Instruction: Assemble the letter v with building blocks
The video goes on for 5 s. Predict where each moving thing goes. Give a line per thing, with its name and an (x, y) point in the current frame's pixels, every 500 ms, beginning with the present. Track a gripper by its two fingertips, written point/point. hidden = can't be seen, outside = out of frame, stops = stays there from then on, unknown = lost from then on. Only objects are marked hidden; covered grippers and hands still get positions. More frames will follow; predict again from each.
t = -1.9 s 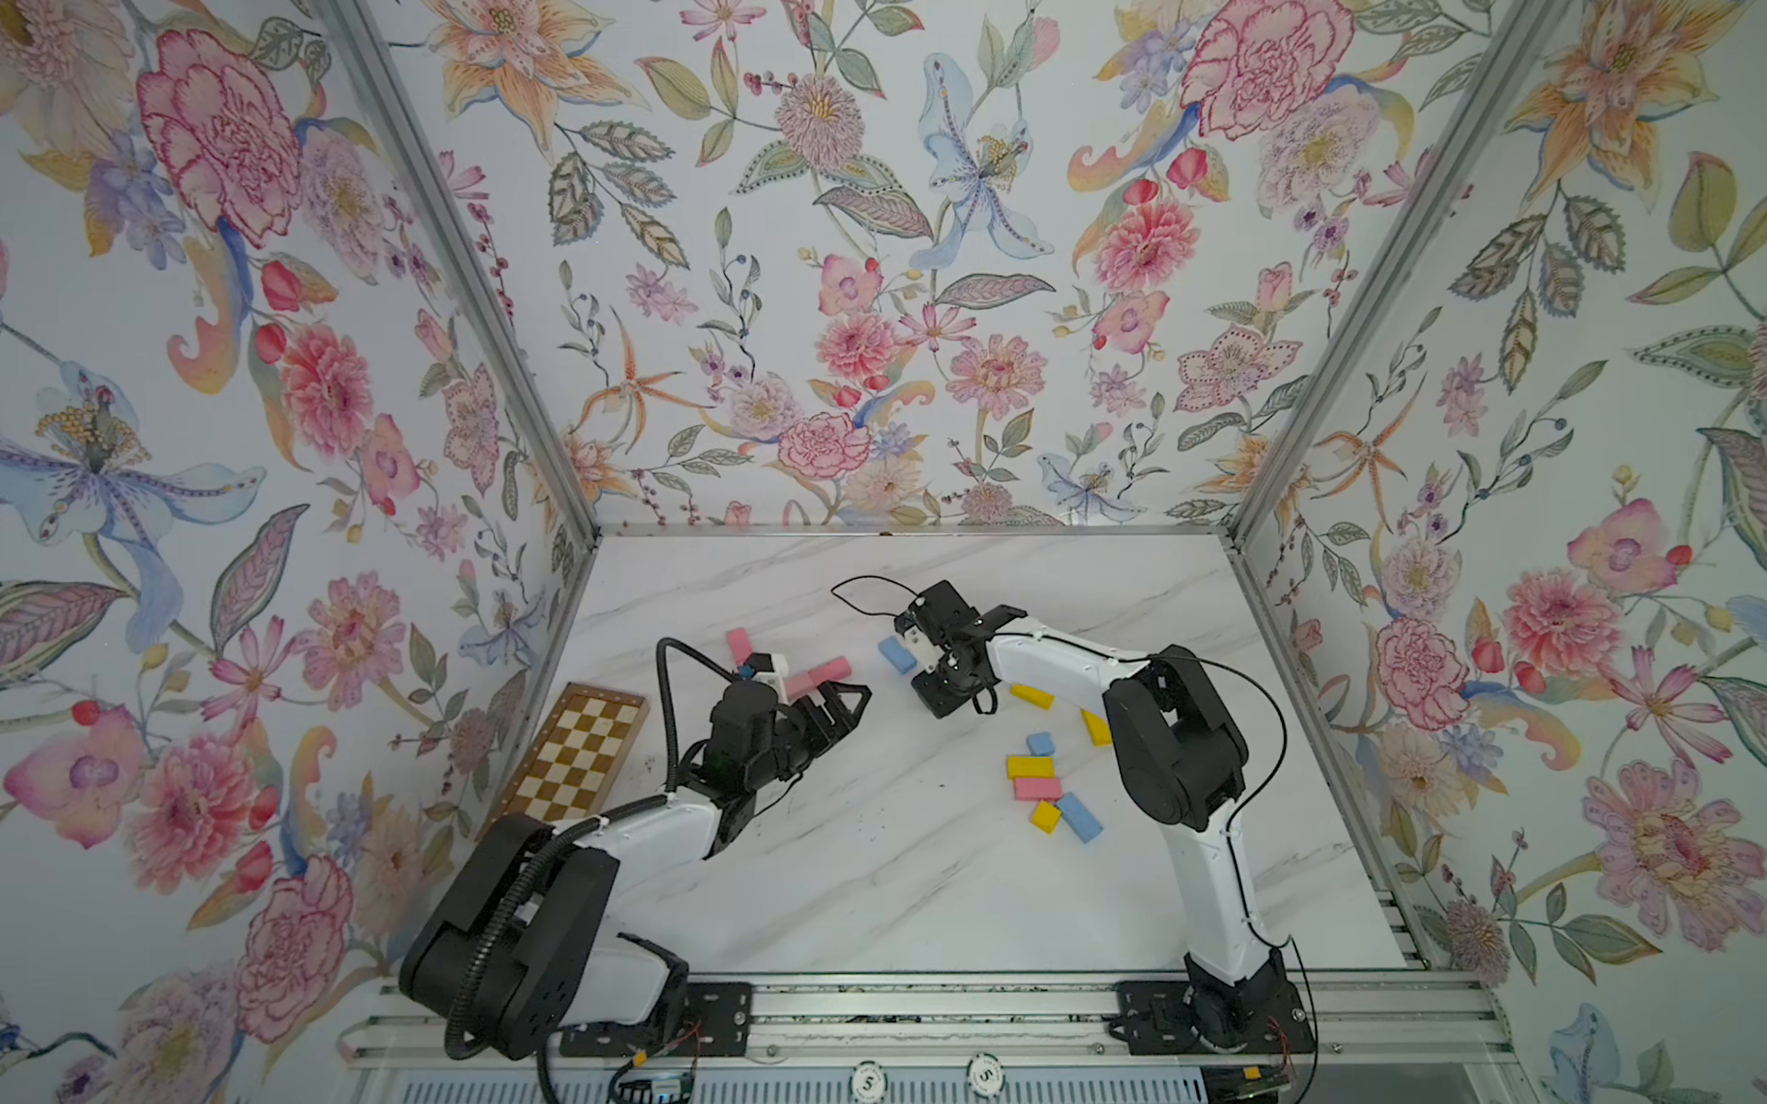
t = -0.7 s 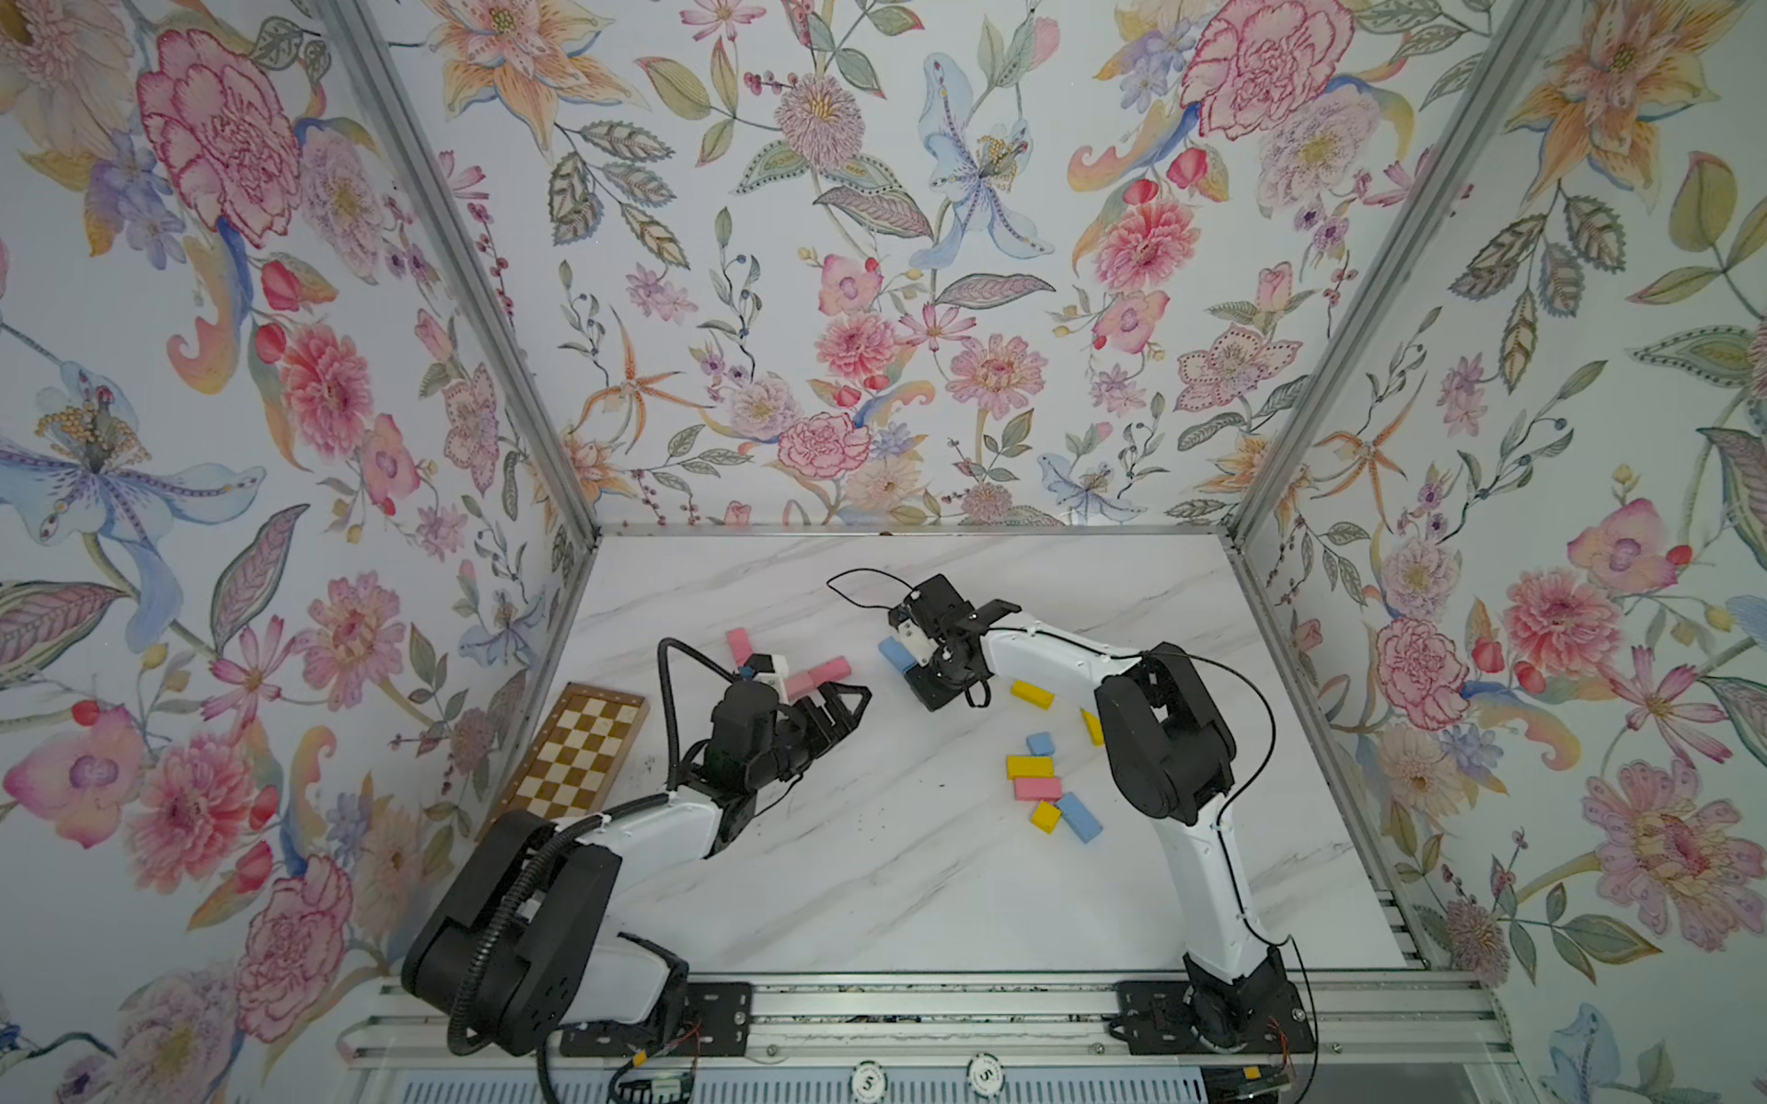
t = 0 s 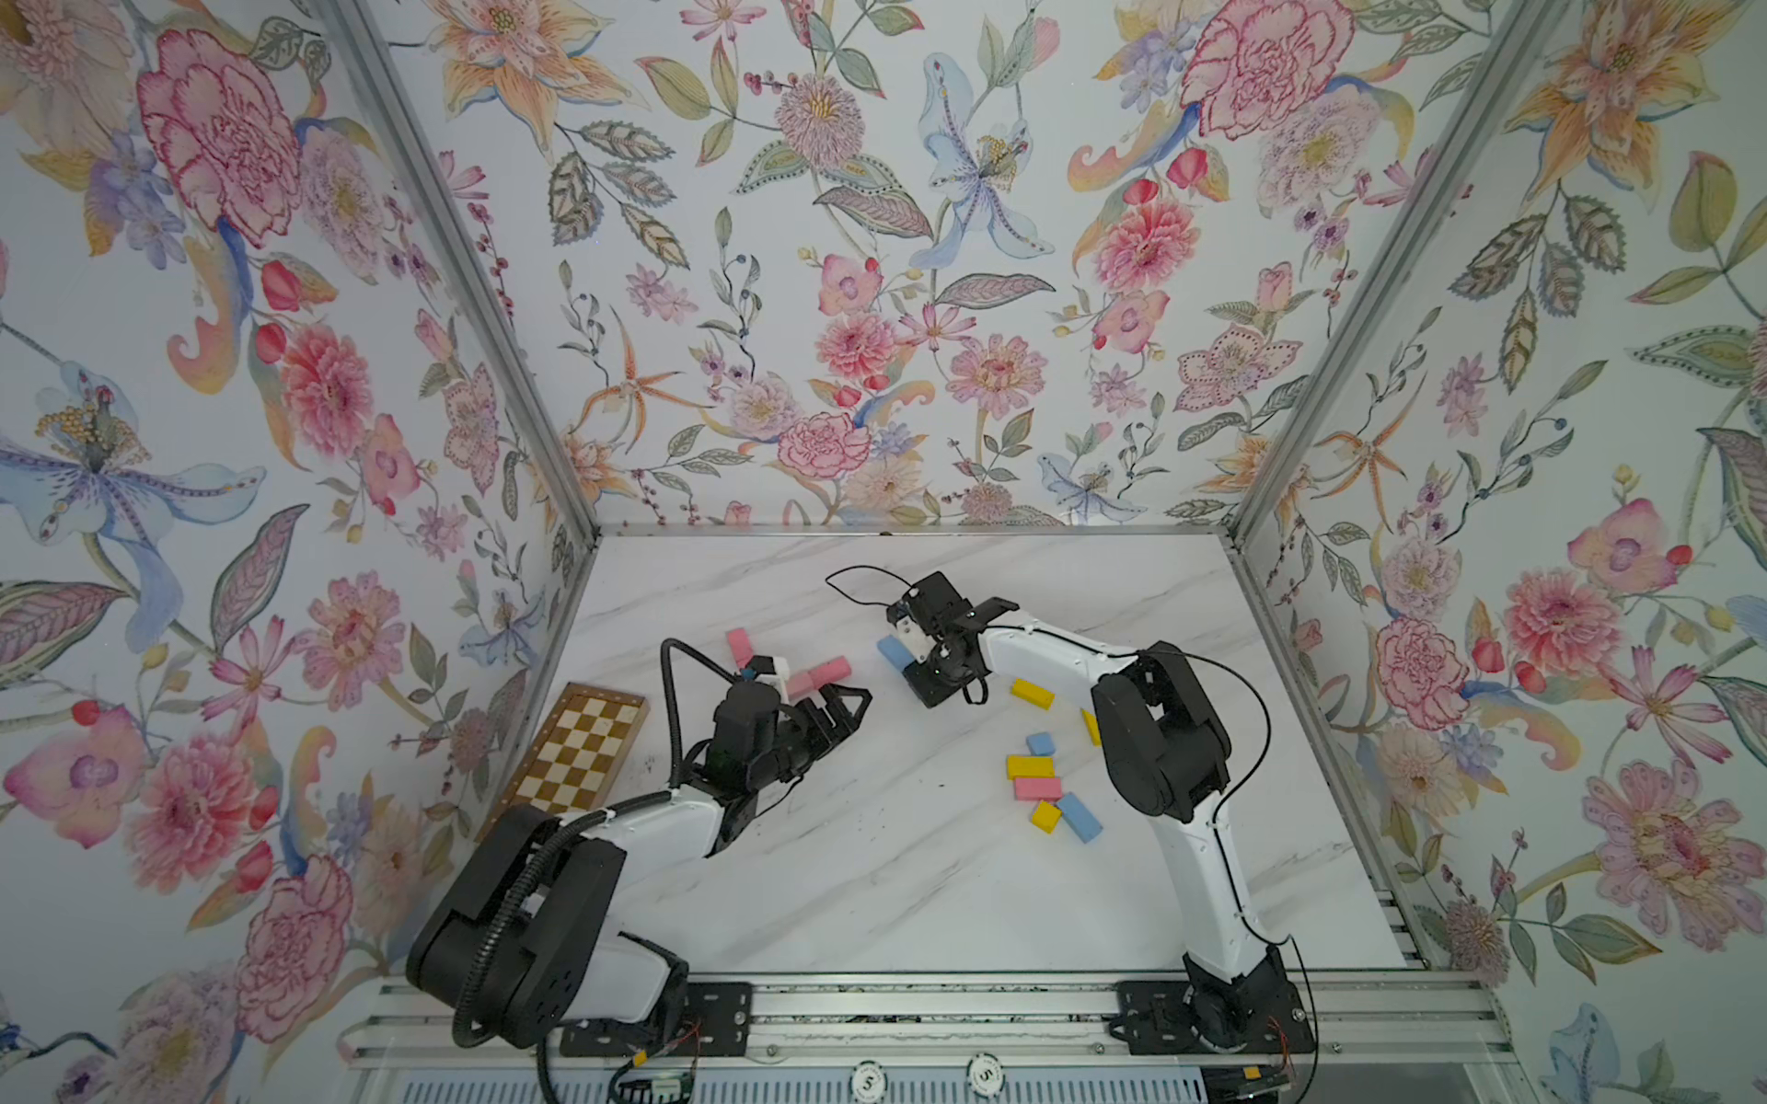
small blue cube: (1041, 742) (1041, 742) (1041, 742) (1041, 742) hidden hidden hidden hidden hidden hidden (936, 712)
robot's left gripper: (831, 728)/(869, 696) (832, 728)/(870, 696) (832, 729)/(872, 698) (876, 664)/(936, 660) (1005, 688)/(1054, 734) (1034, 716)/(1065, 753) (1032, 735)/(1053, 762) (1005, 716)/(1022, 725) (932, 710)/(951, 708) (923, 718)/(948, 714) (886, 632)/(942, 607)
robot's right gripper: (919, 692)/(935, 681) (918, 692)/(937, 678) (912, 693)/(936, 675) (1009, 626)/(1069, 625) (1178, 659)/(1223, 708) (1145, 655)/(1189, 701) (1136, 652)/(1180, 698) (1129, 650)/(1176, 693) (1054, 664)/(1116, 684) (1042, 676)/(1105, 689) (1005, 682)/(1064, 685)

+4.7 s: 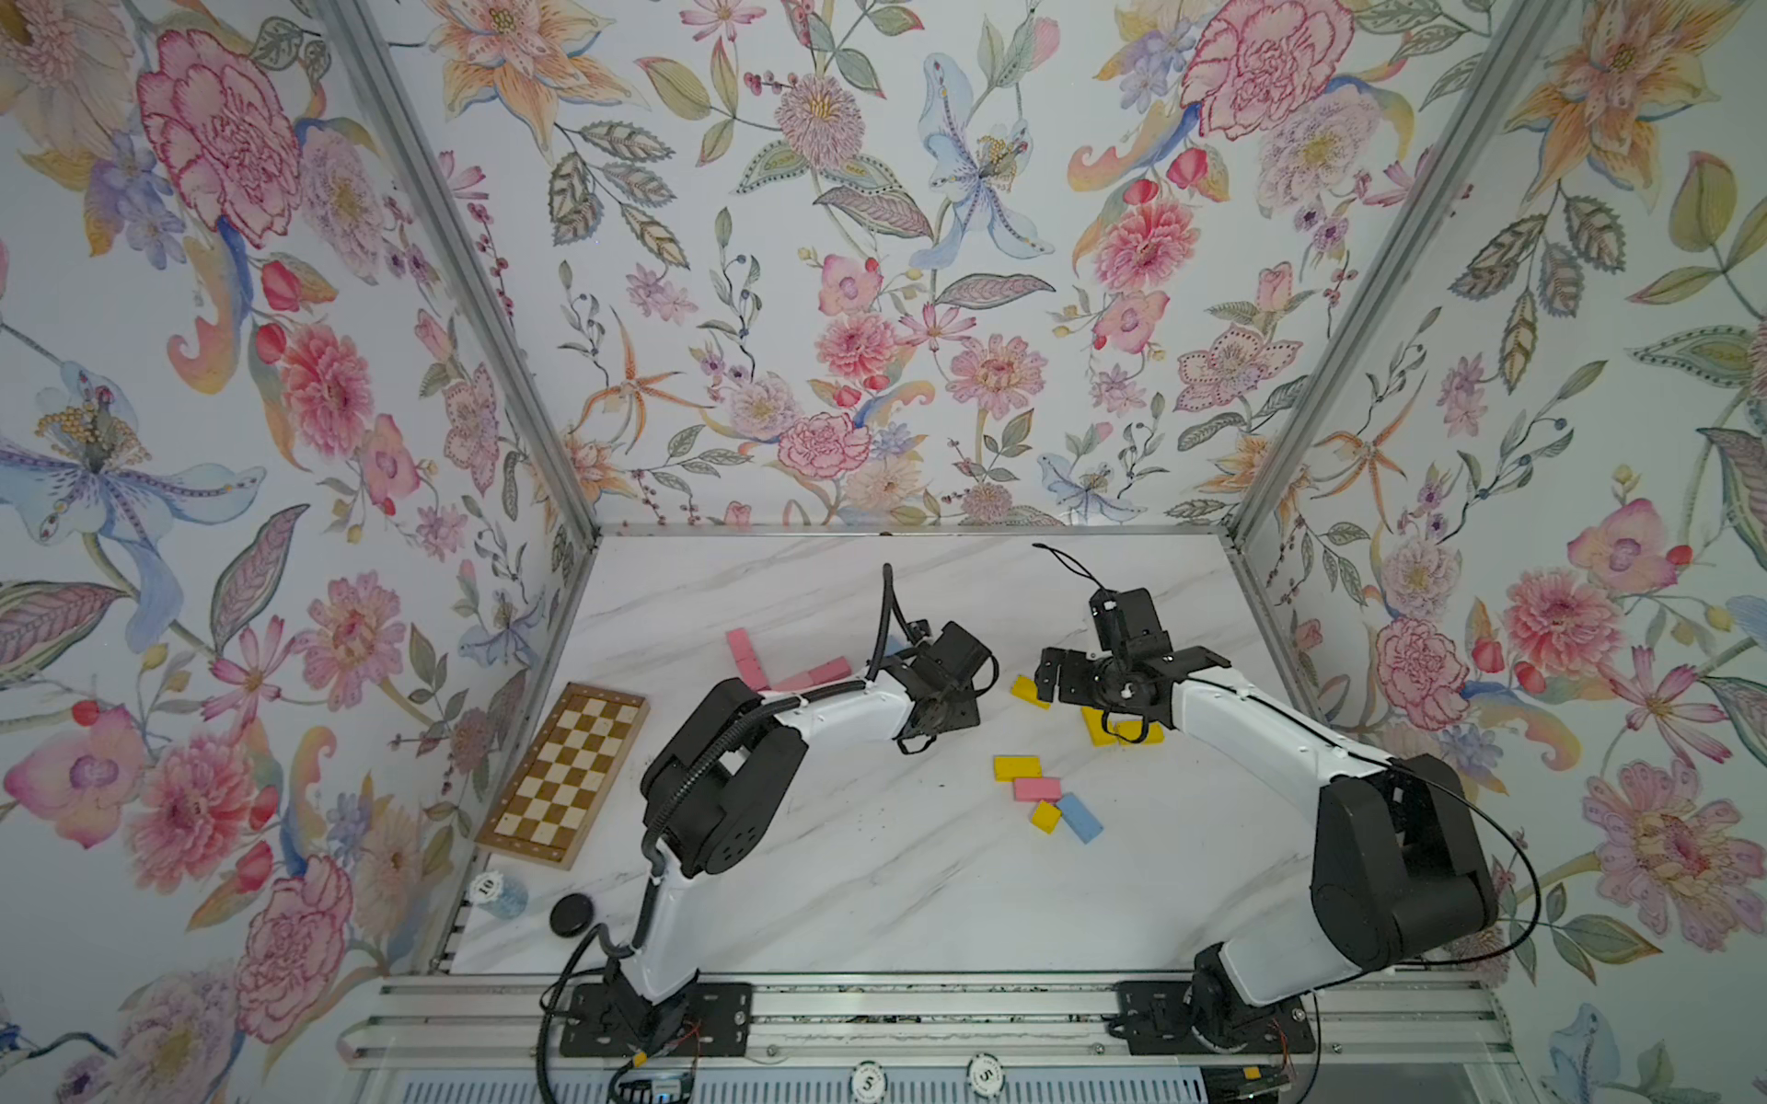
robot's left gripper: (921, 712)/(965, 703) (837, 646)/(889, 614) (827, 696)/(864, 658) (822, 696)/(856, 657) (825, 700)/(857, 660) (828, 705)/(860, 664) stops
robot's right gripper: (1037, 677)/(1101, 687) (951, 701)/(1003, 697) (921, 711)/(950, 707) (930, 720)/(947, 715) (954, 723)/(975, 710) (959, 728)/(977, 717) (960, 725)/(974, 715) (950, 717)/(963, 707) (940, 713)/(953, 703) stops

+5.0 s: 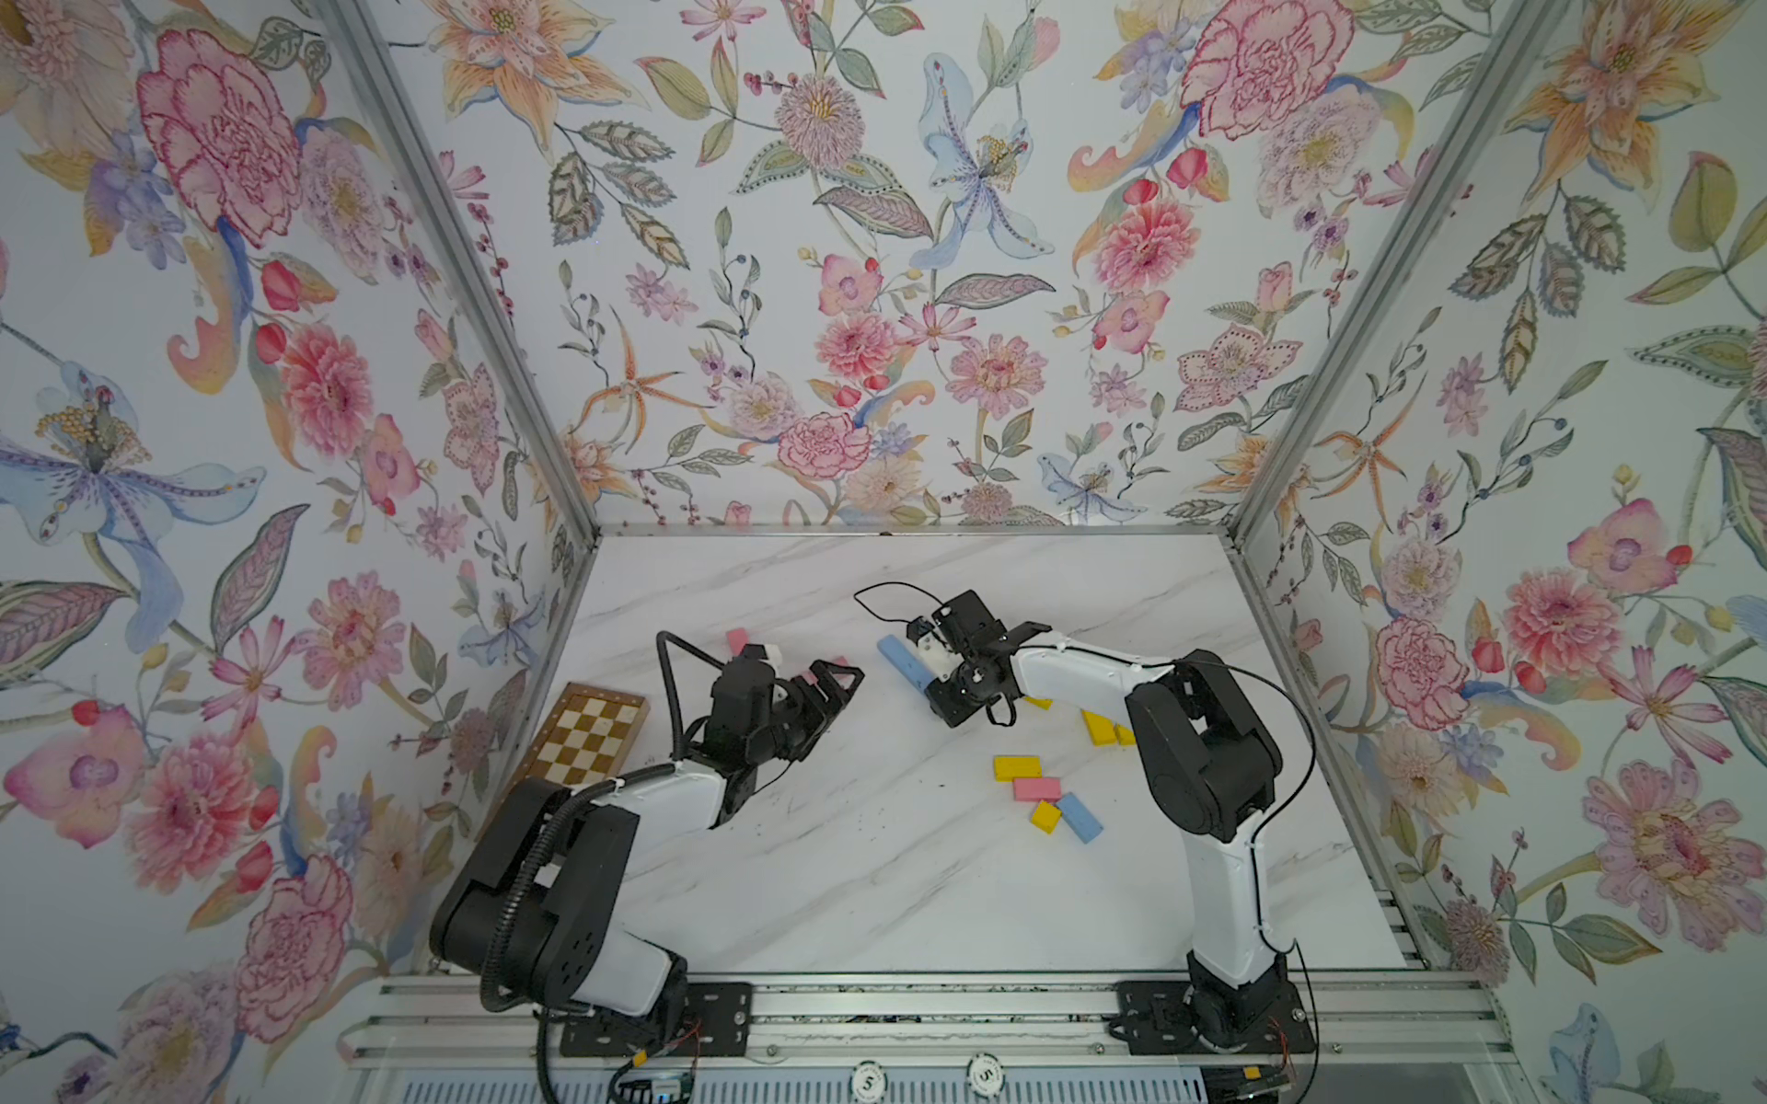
robot's left gripper: (830, 715)/(861, 674) (830, 714)/(861, 673) (830, 715)/(861, 674) (830, 715)/(861, 674) (832, 709)/(863, 669) (832, 711)/(864, 670) (850, 702)/(889, 668) (933, 736)/(981, 718) (947, 721)/(994, 704) stops
robot's right gripper: (935, 709)/(948, 699) (932, 708)/(949, 695) (930, 714)/(955, 695) (944, 736)/(991, 705) (952, 720)/(1005, 694) (948, 712)/(1001, 688) (961, 710)/(1016, 686) (1083, 762)/(1149, 776) (1069, 814)/(1119, 827) stops

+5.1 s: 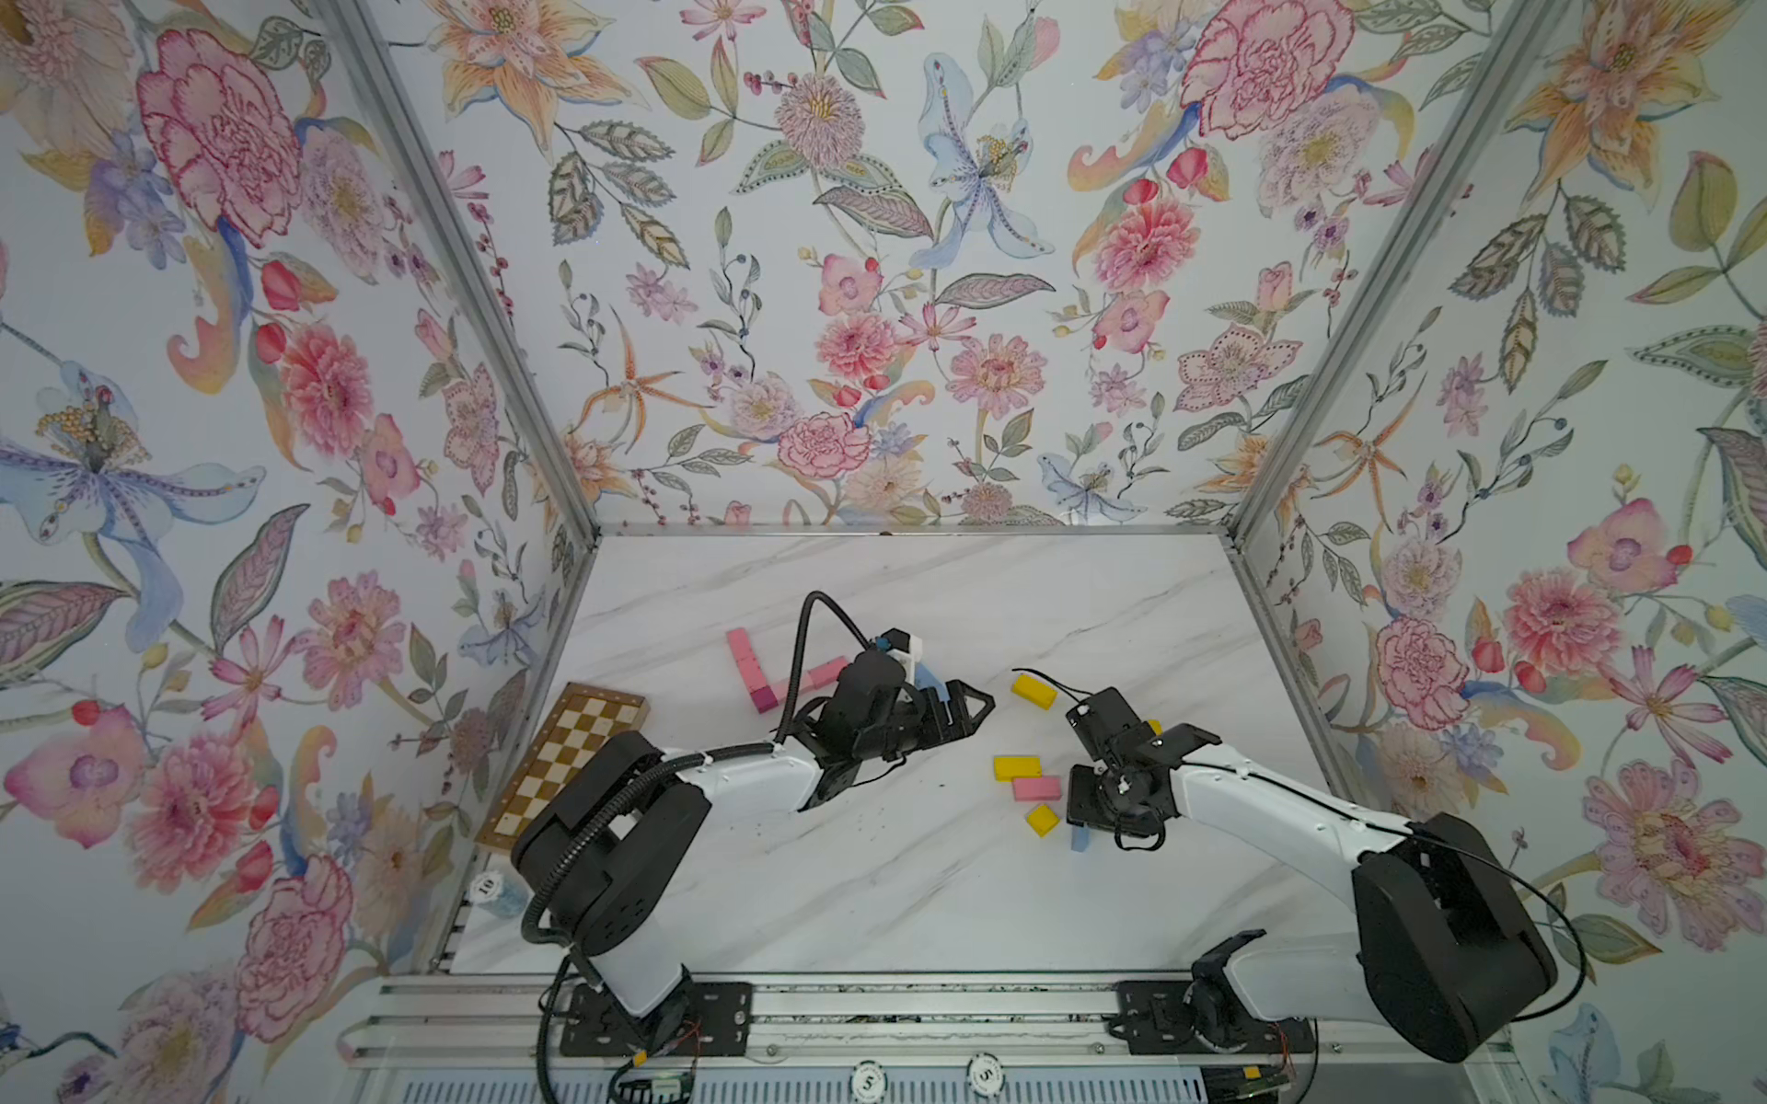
robot's left gripper: (945, 720)/(994, 704) (946, 719)/(994, 703) (946, 719)/(994, 703) (944, 716)/(992, 701) (924, 712)/(971, 695) (921, 714)/(969, 697) (921, 714)/(969, 697) (921, 714)/(969, 697) (906, 708)/(956, 691) (874, 683)/(925, 667) (871, 686)/(921, 669)
robot's right gripper: (1073, 811)/(1110, 819) (1106, 829)/(1132, 840) (1104, 827)/(1122, 835) (1071, 814)/(1090, 820) (1047, 822)/(1065, 826) (1046, 825)/(1076, 832) (1051, 833)/(1082, 839) (1062, 843)/(1096, 846) (1080, 793)/(1096, 796) (1021, 639)/(1033, 645) (961, 645)/(972, 652)

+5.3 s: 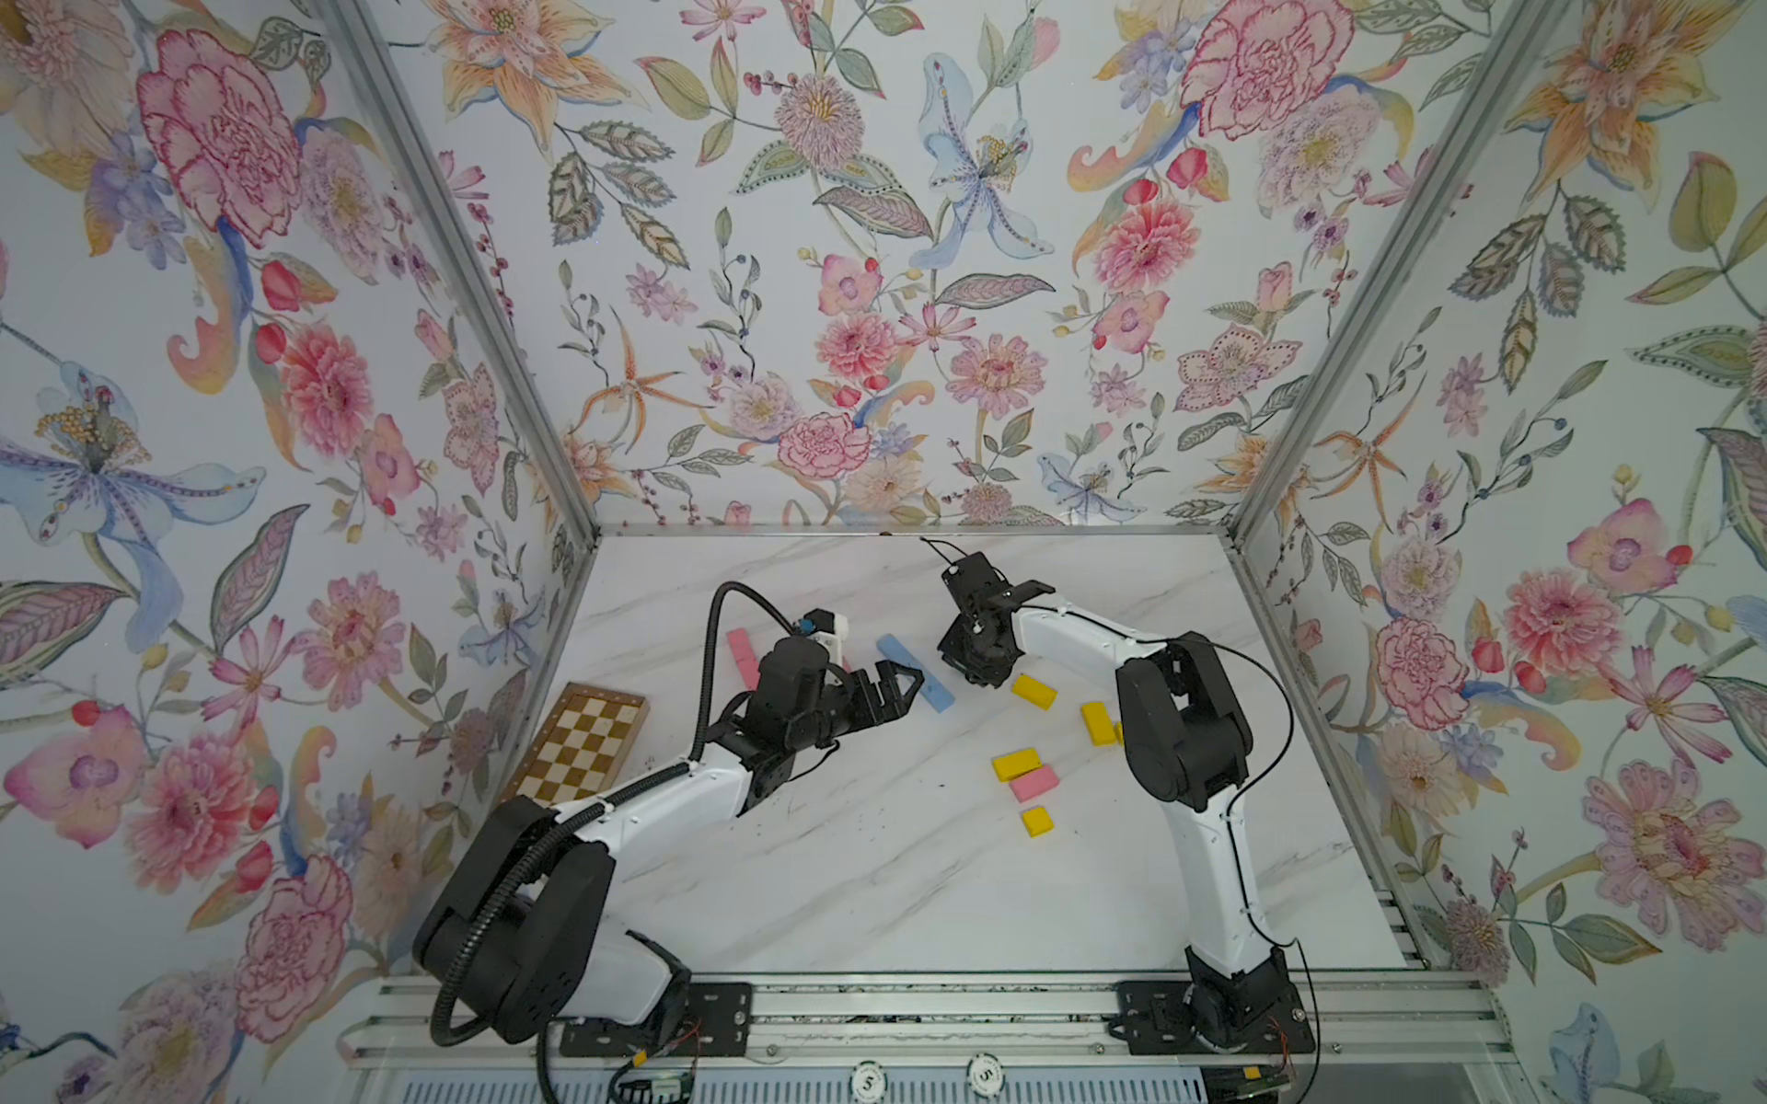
robot's left gripper: (871, 693)/(921, 676) (869, 695)/(919, 679) (865, 697)/(916, 681) (865, 697)/(916, 681) (858, 693)/(913, 679) (842, 634)/(907, 634) (935, 623)/(988, 652) (961, 674)/(999, 702) (975, 675)/(997, 693) (981, 675)/(994, 688) (973, 665)/(986, 678)
robot's right gripper: (954, 661)/(971, 672) (961, 635)/(1004, 655) (954, 643)/(991, 651) (967, 647)/(985, 652) (962, 681)/(982, 691) (960, 652)/(1018, 677) (1094, 606)/(1151, 644) (1093, 643)/(1150, 681) (1093, 640)/(1149, 678) (1095, 641)/(1151, 679) (1070, 649)/(1130, 680)

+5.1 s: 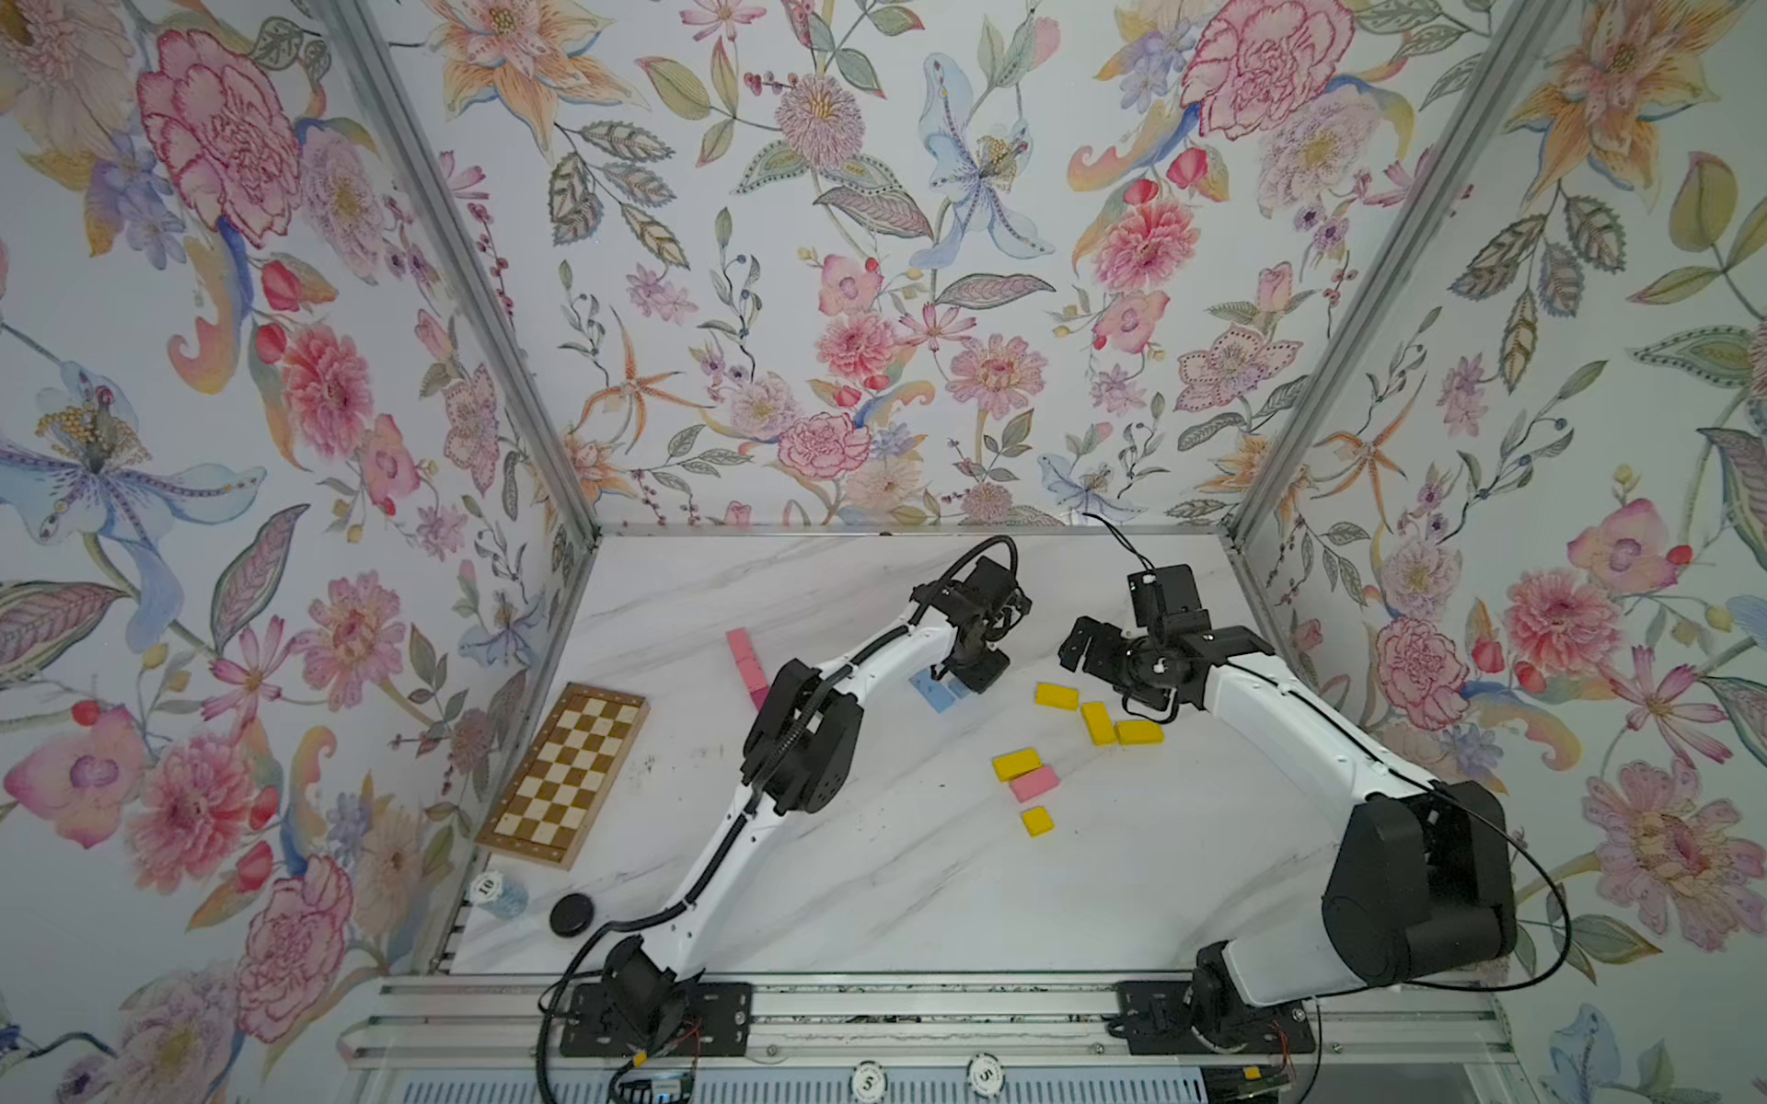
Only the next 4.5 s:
robot's left gripper: (973, 666)/(986, 678) (971, 664)/(984, 676) (967, 664)/(981, 675) (967, 664)/(980, 676) (966, 666)/(980, 677) (967, 668)/(981, 679) (964, 666)/(984, 681) (964, 643)/(1006, 673) (925, 552)/(983, 568) (899, 678)/(949, 674)
robot's right gripper: (1062, 651)/(1123, 679) (1059, 648)/(1121, 675) (1055, 651)/(1117, 677) (1054, 649)/(1115, 675) (1052, 649)/(1115, 675) (1052, 649)/(1115, 675) (1053, 649)/(1115, 675) (1085, 640)/(1147, 669) (1019, 741)/(1079, 751) (999, 792)/(1063, 799)

